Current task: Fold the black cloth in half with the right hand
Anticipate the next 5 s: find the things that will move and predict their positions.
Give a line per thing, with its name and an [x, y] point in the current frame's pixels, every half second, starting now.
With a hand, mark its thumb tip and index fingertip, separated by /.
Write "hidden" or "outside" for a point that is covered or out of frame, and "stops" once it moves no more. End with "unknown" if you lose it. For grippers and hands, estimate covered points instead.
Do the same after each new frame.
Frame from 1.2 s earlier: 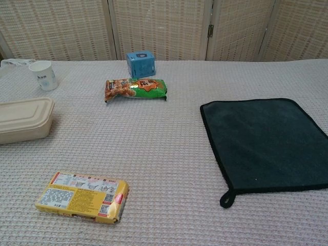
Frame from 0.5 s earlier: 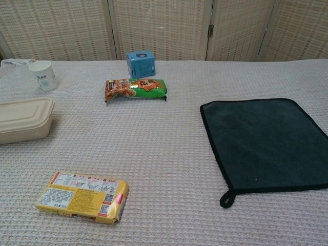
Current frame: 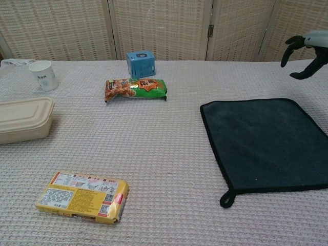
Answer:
black and yellow cloth: [274, 145] [274, 145] [274, 145] [274, 144] [274, 144] [274, 143] [276, 149] [283, 158] [284, 160] stops
right robot hand: [291, 75]/[282, 66] [260, 89]/[255, 85] [255, 100]/[251, 95] [252, 104]/[249, 100] [252, 105]/[250, 101] [253, 104]/[251, 99] [284, 119]/[283, 115] [304, 152]/[302, 147] [309, 170]/[306, 166] [319, 174]/[311, 166] [316, 177]/[281, 153]

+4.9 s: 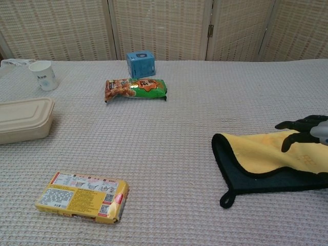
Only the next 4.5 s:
right robot hand: [318, 175]/[283, 151] [307, 182]/[269, 160] [282, 186]/[255, 163] [275, 186]/[252, 168] [263, 175]/[257, 169] [260, 174]/[254, 168] [247, 186]/[248, 181] [257, 194]/[243, 178] [271, 183]/[231, 136] outside

